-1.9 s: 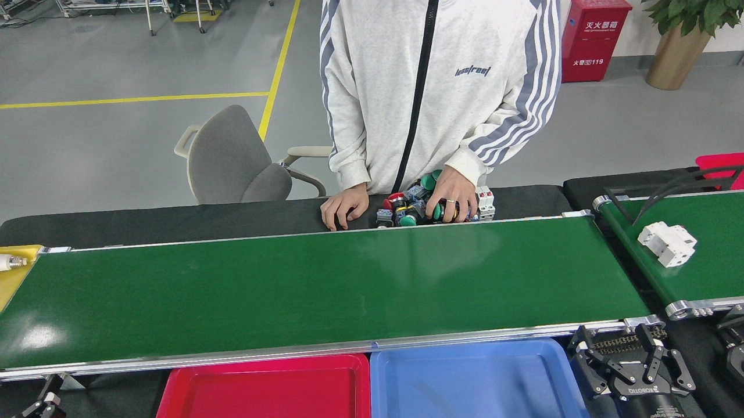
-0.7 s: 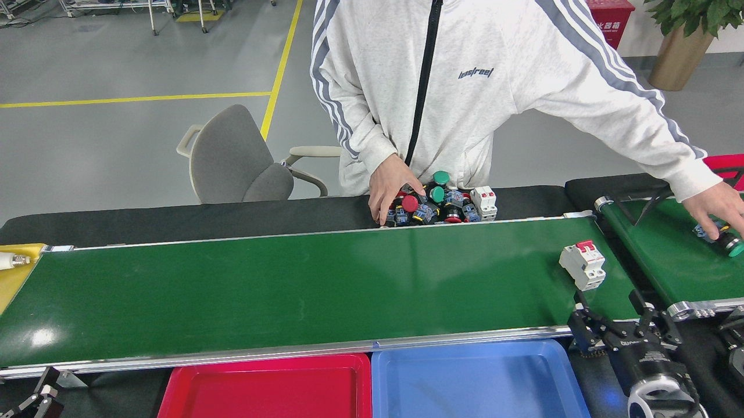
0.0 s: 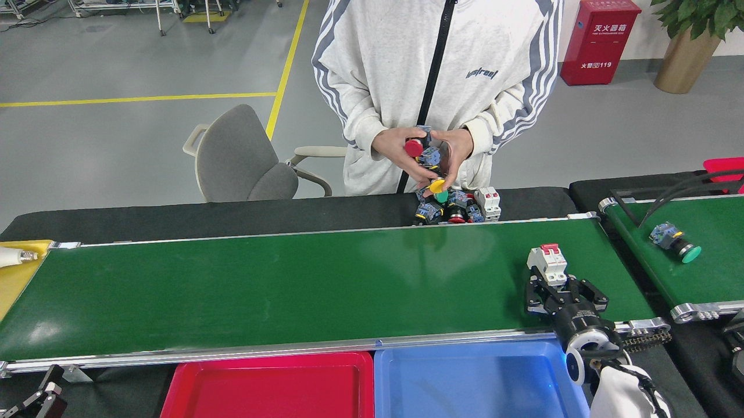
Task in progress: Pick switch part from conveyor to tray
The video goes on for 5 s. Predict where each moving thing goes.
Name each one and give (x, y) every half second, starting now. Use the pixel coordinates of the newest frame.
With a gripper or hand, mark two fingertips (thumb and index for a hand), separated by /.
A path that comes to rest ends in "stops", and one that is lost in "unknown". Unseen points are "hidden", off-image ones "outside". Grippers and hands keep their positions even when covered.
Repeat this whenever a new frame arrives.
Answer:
white circuit breaker: (548, 265) (541, 275) (537, 309) (536, 332) (534, 358) hidden hidden hidden (548, 411) (548, 411) hidden
green push button: (674, 242) (616, 263) (561, 269) (532, 271) (507, 273) (489, 275) (469, 276) (403, 308) (333, 363) (288, 417) (288, 417)
yellow push button: (434, 173) (545, 174) (730, 240) (703, 237) (671, 240) (625, 259) (592, 268) (572, 272) (549, 274) (523, 274) (499, 276)
red push button: (432, 157) (523, 161) (713, 241) (685, 243) (651, 247) (611, 276) (585, 289) (563, 292) (539, 294) (512, 295) (488, 296)
red push button: (425, 139) (435, 134) (417, 160) (434, 153) (642, 172) (700, 226) (701, 247) (656, 257) (603, 262) (555, 261) (532, 262)
red mushroom button: (419, 145) (425, 143) (407, 168) (429, 160) (654, 179) (715, 223) (723, 243) (695, 247) (647, 255) (591, 263) (569, 265)
red mushroom button: (457, 208) (453, 208) (450, 207) (449, 207) (449, 207) (455, 208) (460, 210) (491, 191) (597, 204) (720, 251) (686, 265)
red mushroom button: (473, 210) (470, 209) (467, 209) (465, 209) (465, 209) (471, 210) (476, 210) (496, 183) (599, 193) (731, 238) (704, 241)
green push button: (427, 214) (424, 214) (421, 214) (420, 214) (420, 214) (422, 213) (430, 212) (418, 211) (410, 210) (416, 208) (424, 207)
hand on the left: (425, 134)/(437, 176) (427, 133)/(455, 156) (412, 161)/(431, 178) (425, 138)/(428, 178) (403, 166)/(430, 184) (431, 182)/(434, 210) (439, 185)/(445, 215) (431, 183)/(431, 213) (427, 183)/(421, 211) (419, 188)/(414, 210) (408, 194)/(402, 211)
hand on the right: (435, 135)/(445, 187) (527, 154)/(542, 185) (707, 245)/(737, 242) (424, 168)/(429, 183) (619, 187)/(661, 194) (530, 174)/(545, 196) (456, 212)/(478, 221) (483, 189)/(502, 207) (582, 200)/(605, 225) (602, 221)/(627, 240) (435, 199)/(451, 209)
robot's left gripper: outside/(57, 368) outside/(38, 368) outside/(38, 369) outside/(32, 368) outside/(32, 370) outside/(40, 373) outside/(42, 370) (20, 362)/(80, 361) (24, 368)/(85, 366) (36, 376)/(98, 375) (37, 372)/(99, 370)
robot's right gripper: (547, 270)/(546, 270) (540, 276)/(539, 276) (537, 312)/(534, 312) (536, 332)/(532, 333) (559, 342)/(509, 351) (558, 326)/(507, 331) (493, 275)/(458, 276) (455, 276)/(452, 277) (356, 342)/(317, 384) (556, 347)/(504, 351) (516, 310)/(467, 315)

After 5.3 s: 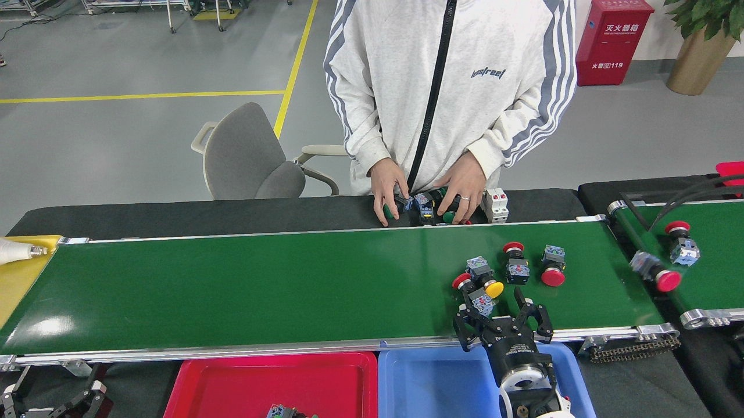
white circuit breaker: (494, 206) (496, 206) (494, 206) (491, 206) (493, 206) (497, 207) (496, 207) (497, 207) (495, 207) (528, 187) (719, 216)
green push button: (288, 417) (291, 416) (288, 417) (273, 417) (273, 417) (275, 416) (276, 416) (277, 416) (276, 416) hidden hidden
yellow push button: (485, 276) (456, 277) (395, 305) (317, 397) (319, 398) (322, 397) (322, 397) (323, 396) (321, 397) (317, 398) (314, 399)
red push button: (473, 295) (439, 288) (382, 323) (331, 417) hidden hidden hidden hidden hidden hidden hidden
red push button: (516, 262) (493, 263) (466, 265) (442, 265) (416, 266) (395, 267) (371, 268) (349, 269) (323, 271) (293, 273) (262, 275)
red mushroom button: (553, 266) (531, 267) (503, 267) (478, 268) (453, 269) (432, 271) (408, 272) (385, 272) (359, 273) (329, 275) (298, 278)
red mushroom button: (656, 271) (604, 288) (575, 289) (550, 289) (522, 290) (500, 293) (475, 293) (455, 295) (350, 367) (270, 401) (266, 402)
red mushroom button: (681, 243) (645, 251) (611, 287) (585, 288) (559, 290) (536, 293) (501, 275) (470, 266) (445, 266) (416, 267) (386, 268)
green push button: (448, 204) (463, 206) (616, 181) (732, 246) (727, 272) (703, 277) (647, 301) (616, 303) (588, 304) (557, 303) (524, 300)
green push button: (424, 209) (442, 208) (589, 164) (720, 236) (688, 242) (668, 248) (636, 260) (613, 264) (589, 264) (559, 264) (528, 262)
green push button: (437, 202) (454, 203) (601, 165) (731, 235) (707, 234) (690, 240) (673, 247) (643, 260) (621, 270) (592, 269) (559, 268)
green push button: (401, 202) (402, 204) (399, 206) (396, 207) (397, 208) (402, 207) (435, 209) (566, 171) (724, 265) (690, 266) (633, 275)
red push button: (456, 225) (458, 225) (455, 224) (452, 224) (453, 224) (453, 221) (447, 216) (573, 176) (739, 233) (718, 235) (674, 231)
hand on the left: (407, 196)/(396, 217) (405, 198)/(398, 221) (403, 204)/(395, 222) (401, 206)/(392, 222) (401, 208)/(392, 223) (407, 207)/(396, 223) (424, 190)/(425, 207) (392, 210)/(414, 208) (387, 210)/(410, 208) (384, 210)/(407, 207) (399, 176)/(416, 181)
hand on the right: (441, 212)/(456, 222) (431, 215)/(458, 217) (567, 162)/(596, 175) (706, 224)/(739, 261) (455, 208)/(474, 221) (439, 223)/(461, 224) (421, 185)/(426, 221) (541, 159)/(563, 177) (630, 211)/(666, 230) (511, 177)/(526, 192) (617, 155)/(671, 141)
robot's left gripper: (37, 367)/(100, 365) (36, 358)/(99, 356) (36, 357)/(99, 356) (41, 363)/(102, 361) (43, 365)/(104, 364) (43, 365)/(104, 364) (43, 364)/(104, 363) (43, 363)/(104, 362) (43, 363)/(104, 362) (147, 321)/(199, 333) (203, 286)/(250, 295)
robot's right gripper: (514, 291)/(466, 295) (455, 272)/(438, 275) (399, 303)/(372, 318) (372, 345)/(333, 386) (559, 344)/(508, 345) (541, 321)/(491, 321) (507, 292)/(461, 295) (458, 287)/(457, 287) (362, 347)/(321, 387) (447, 337)/(402, 360) (539, 325)/(487, 321)

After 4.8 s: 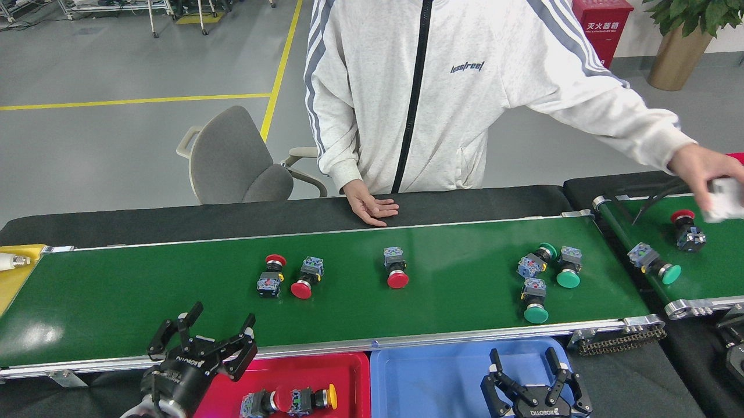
white circuit breaker: hidden (546, 408) (545, 406) (543, 403) (563, 415) (557, 413) hidden (559, 414) (555, 413) stops
white circuit breaker: (725, 200) (710, 236) (677, 239) (637, 239) (646, 265) (618, 269) (595, 270) (570, 269) (540, 268) (510, 267) (485, 269)
yellow push button: (313, 399) (315, 398) (315, 397) (313, 397) (331, 392) (327, 395) (329, 395) (329, 395) (326, 394) stops
red push button: (271, 275) (250, 275) (227, 274) (207, 275) (258, 326) hidden hidden hidden hidden hidden hidden
red mushroom button: (307, 278) (286, 279) (261, 280) (241, 279) (279, 291) (251, 290) (227, 290) (202, 290) (174, 292) (147, 292) (174, 300)
red mushroom button: (265, 403) (267, 402) (267, 401) (266, 401) (279, 391) (276, 392) (278, 391) (278, 391) (275, 391) stops
red mushroom button: (395, 267) (374, 268) (349, 269) (321, 272) (324, 268) (295, 271) (272, 271) (247, 271) (219, 271) (193, 265) (185, 263)
green push button: (534, 301) (513, 299) (487, 298) (413, 310) (331, 409) hidden hidden hidden hidden hidden hidden
green push button: (537, 261) (516, 262) (491, 264) (463, 265) (467, 271) (437, 272) (414, 273) (390, 273) (361, 273) (332, 274) (306, 275)
green push button: (568, 267) (547, 269) (524, 269) (494, 270) (499, 279) (468, 279) (445, 280) (420, 280) (390, 280) (362, 280) (335, 281)
green push button: (653, 264) (606, 289) (578, 291) (548, 291) (553, 305) (522, 304) (498, 305) (470, 304) (436, 308) (325, 402) (316, 412)
red push button: (687, 230) (658, 233) (600, 244) (547, 244) (557, 256) (528, 256) (506, 257) (482, 255) (454, 255) (426, 255) (400, 256)
grey office chair: (251, 165) (256, 165) (253, 166) (250, 167) (286, 162) (279, 161) (281, 160) (281, 161) (287, 156) (299, 148) (291, 141)
hand on the left: (374, 210)/(399, 207) (431, 131)/(439, 147) (462, 79)/(467, 90) (454, 73)/(460, 88) (483, 94)/(479, 106) (368, 183)/(361, 192) (369, 166)/(371, 174) (369, 169)/(371, 177) (358, 141)/(360, 152) (317, 135)/(319, 144) outside
hand on the right: (706, 211)/(739, 200) (502, 81)/(582, 66) (458, 61)/(540, 46) (440, 64)/(523, 36) (515, 86)/(470, 106) (454, 169)/(437, 193) (459, 197)/(445, 222) (457, 197)/(440, 221) (423, 197)/(412, 201) (341, 187)/(334, 193) (327, 192)/(317, 197)
robot's left gripper: (204, 302)/(252, 314) (199, 283)/(245, 290) (200, 283)/(241, 288) (208, 283)/(215, 283) (270, 315)/(280, 323) (218, 364)/(254, 394) (127, 353)/(179, 357) (184, 296)/(234, 305) (164, 294)/(211, 294) (143, 287)/(166, 283) (180, 294)/(187, 294)
robot's right gripper: (549, 351)/(497, 351) (531, 315)/(482, 311) (497, 300)/(491, 299) (419, 304)/(415, 306) (354, 360)/(327, 413) (526, 341)/(481, 356) (569, 322)/(517, 319) (492, 301)/(459, 305) (437, 300)/(433, 301) (343, 352)/(309, 399) (485, 327)/(440, 344)

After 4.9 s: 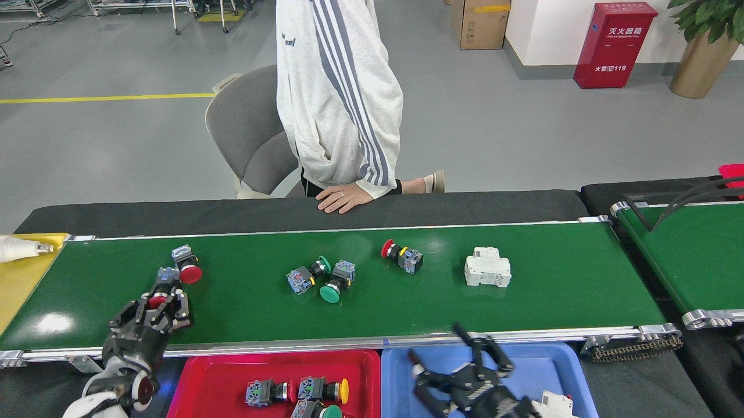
white circuit breaker: (551, 411) hidden (558, 416) hidden hidden hidden hidden (531, 403) (530, 403) (514, 397) (503, 392)
white circuit breaker: (487, 268) (471, 271) (450, 271) (425, 263) (400, 256) (412, 328) (431, 376) (442, 399) (441, 399) (427, 397) (417, 395)
yellow push button: (323, 390) (328, 390) (331, 389) (335, 385) (327, 386) (305, 395) (301, 398) (303, 399) (301, 400) (288, 405) (279, 409)
red mushroom button: (163, 288) (242, 380) (239, 407) (242, 409) (236, 411) hidden hidden hidden hidden hidden hidden
red mushroom button: (271, 392) (276, 391) (281, 389) (285, 385) (276, 388) (252, 400) (249, 404) (251, 405) (249, 407) (235, 412) (225, 416)
red mushroom button: (186, 264) (178, 259) (160, 258) (147, 254) (111, 261) (38, 289) (10, 298) hidden hidden hidden hidden
green push button: (308, 275) (291, 274) (271, 274) (254, 271) (219, 275) (158, 292) (176, 355) hidden hidden hidden hidden
green push button: (337, 281) (320, 281) (299, 281) (282, 278) (252, 276) (199, 284) (189, 284) (178, 285) (148, 290) (97, 307) (50, 323)
green push button: (315, 412) (320, 411) (324, 411) (327, 408) (318, 409) (299, 416) (297, 417) (298, 417) (297, 417) hidden hidden
red push button: (402, 255) (386, 257) (366, 258) (349, 256) (315, 257) (258, 268) (229, 273) (207, 276) (178, 280) (128, 295) (82, 308)
grey office chair: (291, 142) (297, 135) (303, 132) (312, 129) (299, 134) (250, 142) (239, 143) (239, 141) (237, 141) (212, 147) (191, 151)
smartphone: hidden hidden hidden hidden hidden hidden hidden (212, 10) (210, 11) (182, 19) (178, 28)
hand on the left: outside outside outside outside outside outside outside (219, 2)/(196, 12) (219, 3)/(194, 14) (187, 8)/(165, 25) (178, 17)/(163, 35)
hand on the right: (325, 192)/(316, 197) (334, 191)/(325, 197) (338, 191)/(328, 196) (342, 188)/(334, 196) (331, 191)/(323, 200) (295, 197)/(287, 207) (289, 198)/(281, 208) (290, 197)/(283, 208) (288, 197)/(281, 209) (268, 201)/(261, 213) (255, 203)/(247, 216)
robot's left gripper: (168, 286)/(175, 286) (228, 362)/(266, 395) (162, 350)/(211, 358) (181, 286)/(223, 302) (194, 274)/(233, 285) (139, 293)/(171, 295) (175, 330)/(182, 333) (188, 400)/outside (83, 396)/(140, 393) (71, 344)/(127, 335) (36, 338)/(92, 322)
robot's right gripper: (454, 327)/(412, 351) (578, 329)/(526, 326) (496, 265)/(457, 283) (431, 255)/(406, 268) (404, 263)/(403, 263) (412, 308)/(408, 314) (501, 320)/(468, 354) (590, 321)/(539, 319) (576, 309)/(526, 318) (557, 316)/(509, 330) (543, 318)/(497, 336)

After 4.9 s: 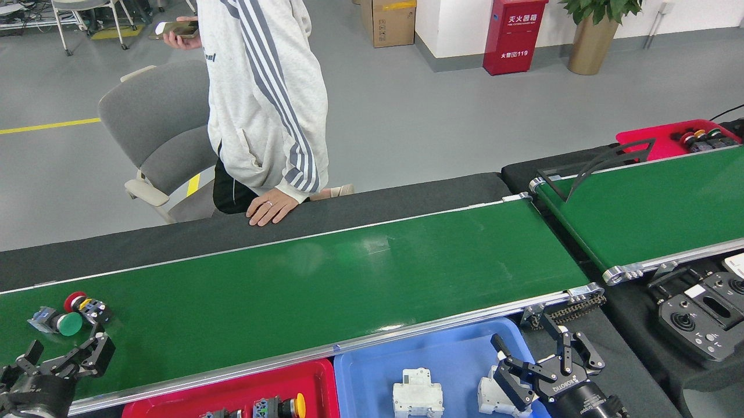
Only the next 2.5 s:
white circuit breaker: (503, 392) (501, 392) (497, 391) (498, 391) (524, 399) (549, 410)
white circuit breaker: (417, 395) (416, 395) (411, 393) (413, 392) (436, 397) (462, 403)
yellow push button: (279, 409) (277, 409) (272, 410) (274, 409) (298, 401) (324, 393)
red mushroom button: (226, 416) (223, 417) (219, 417) (221, 417) (245, 408) (271, 399)
green push button: (56, 322) (27, 329) (1, 333) (0, 322) (104, 341) (212, 369)
red push button: (88, 308) (56, 309) (17, 317) (19, 301) (126, 328) (256, 370)
grey office chair: (192, 151) (189, 152) (184, 153) (191, 152) (229, 144) (272, 135)
hand on the left: (178, 17)/(163, 35) outside (375, 136)/(372, 147) outside outside (189, 158)/(176, 164)
hand on the right: (255, 203)/(246, 216) (258, 203)/(249, 215) (241, 196)/(248, 210) (286, 190)/(296, 199) (322, 188)/(332, 195) (359, 200)/(359, 211)
robot's left gripper: (41, 342)/(97, 327) (9, 339)/(65, 319) outside/(40, 316) outside/(21, 319) (110, 311)/(135, 315) (216, 364)/(251, 397)
robot's right gripper: (543, 318)/(498, 336) (538, 320)/(493, 338) (527, 324)/(483, 343) (522, 324)/(478, 344) (548, 317)/(502, 333) (599, 313)/(549, 322)

